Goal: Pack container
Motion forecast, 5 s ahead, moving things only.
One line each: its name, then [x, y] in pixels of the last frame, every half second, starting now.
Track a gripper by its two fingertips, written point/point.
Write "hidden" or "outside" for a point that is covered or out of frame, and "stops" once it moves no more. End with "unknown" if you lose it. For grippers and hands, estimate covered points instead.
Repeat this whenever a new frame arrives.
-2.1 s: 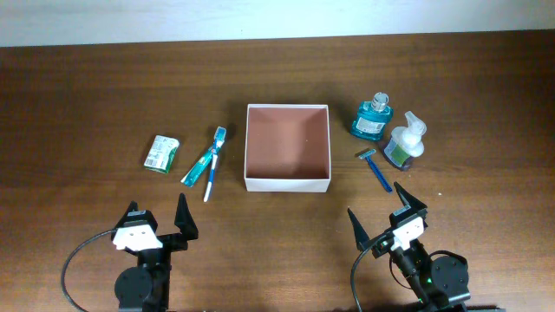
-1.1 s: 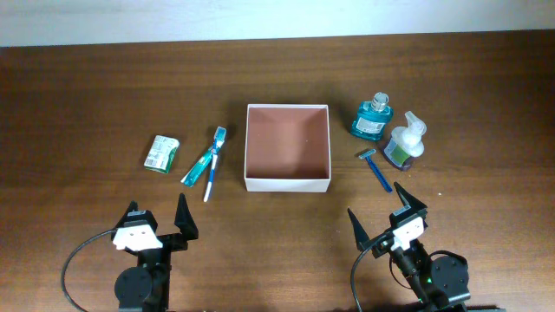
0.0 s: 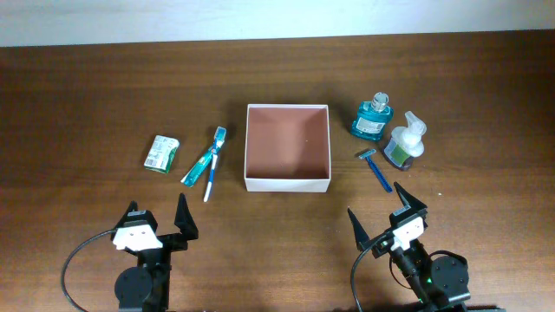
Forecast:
robot's right gripper: [351, 209]/[391, 187] [350, 207]/[392, 183] [381, 169]/[435, 150] [358, 118]/[404, 101] [369, 97]/[409, 94] [374, 97]/[410, 100] [366, 93]/[401, 96] [368, 86]/[406, 86] [360, 83]/[406, 83] [355, 82]/[399, 82] [356, 92]/[386, 92]

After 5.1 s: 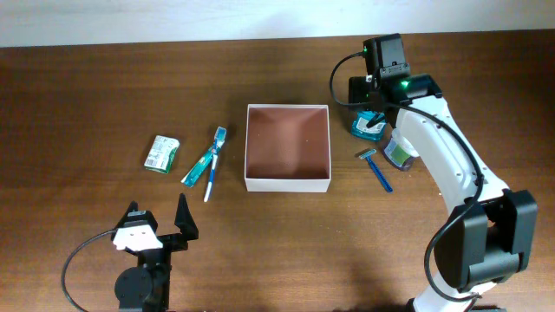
teal mouthwash bottle: [371, 118] [372, 119] [374, 120] [376, 120] [374, 101] [337, 93] [307, 99] [295, 106] [296, 114] [285, 113] [274, 111]
robot's right gripper: [357, 92]/[385, 92] [370, 98]/[394, 98] [378, 98]/[386, 99] [378, 98]/[385, 99] [384, 72]/[392, 72] [332, 59]/[341, 57] [300, 72]/[308, 71] [290, 79]/[299, 78] [288, 89]/[296, 88] [280, 88]/[287, 87] [271, 85]/[278, 84]

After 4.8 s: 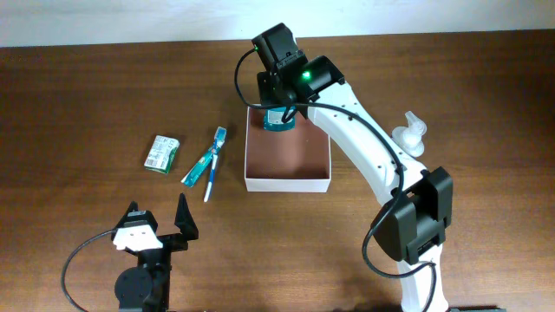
teal mouthwash bottle: [278, 110] [268, 112] stops
clear soap pump bottle: [405, 143] [405, 143] [405, 143] [405, 143] [405, 143] [405, 143] [405, 143] [405, 143] [403, 135] [401, 127] [399, 120]
robot's right gripper: [274, 86]/[282, 84] [264, 89]/[272, 87] [261, 92]/[269, 91] [247, 95]/[281, 88] [296, 77]/[335, 74] [410, 80]/[458, 87] [407, 111]/[453, 114] [404, 127]/[430, 126] [408, 133]/[427, 131] [411, 128]/[416, 128] [410, 103]/[416, 103]

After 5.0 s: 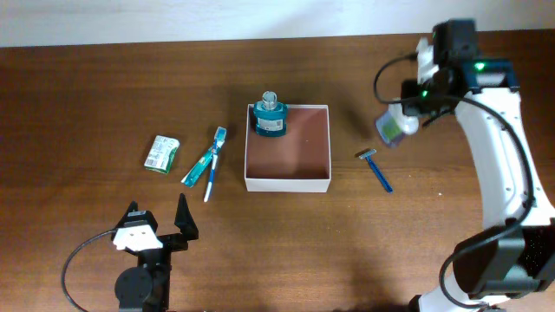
clear soap pump bottle: [399, 120] [364, 109] [328, 99] [313, 105] [311, 117] stops
robot's right gripper: [410, 103]/[416, 103] [352, 82]/[359, 81] [326, 86]/[333, 85] [316, 94]/[323, 94] [314, 102]/[321, 102] [312, 107]/[319, 107] [311, 107]/[317, 107] [296, 109]/[329, 107] [336, 98]/[376, 94] [384, 119]/[384, 119] [364, 154]/[364, 154]

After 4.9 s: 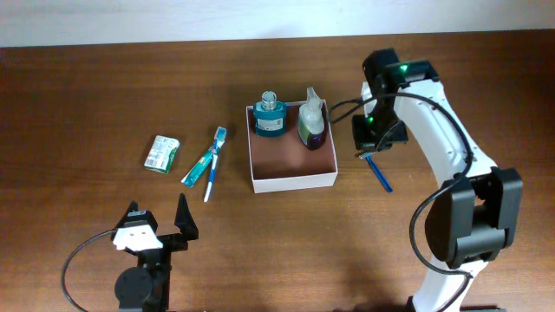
blue razor: [376, 169] [376, 169] [376, 169] [376, 169] [376, 169] [376, 169] [376, 169] [378, 169] [379, 169] [369, 160] [353, 146]
robot's right gripper: [367, 151]/[367, 151] [345, 166]/[345, 166] [336, 169]/[336, 169] [335, 171]/[335, 170] [367, 165]/[369, 164] [373, 162]/[382, 159] [375, 172]/[386, 168] [376, 176]/[385, 173] [382, 173]/[382, 173] [382, 160]/[382, 160] [377, 138]/[377, 138]

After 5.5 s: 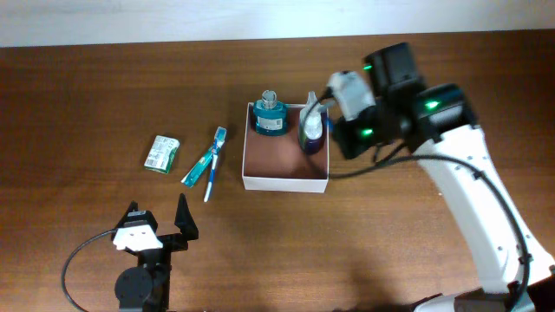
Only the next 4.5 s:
blue razor: [336, 132] hidden hidden [272, 175] stops
robot's left gripper: [137, 202]/[181, 195] [137, 202]/[181, 195] [137, 202]/[181, 195] [137, 202]/[181, 195] [137, 202]/[181, 195] [137, 202]/[181, 195] [137, 202]/[181, 195] [133, 190]/[182, 189] [145, 149]/[192, 153] [193, 164]/[227, 165]
robot's right gripper: [332, 135]/[332, 135] [281, 153]/[281, 152] [281, 158]/[287, 141] [288, 142]/[306, 118] [426, 104]/[473, 102] [448, 104]/[499, 108] stops

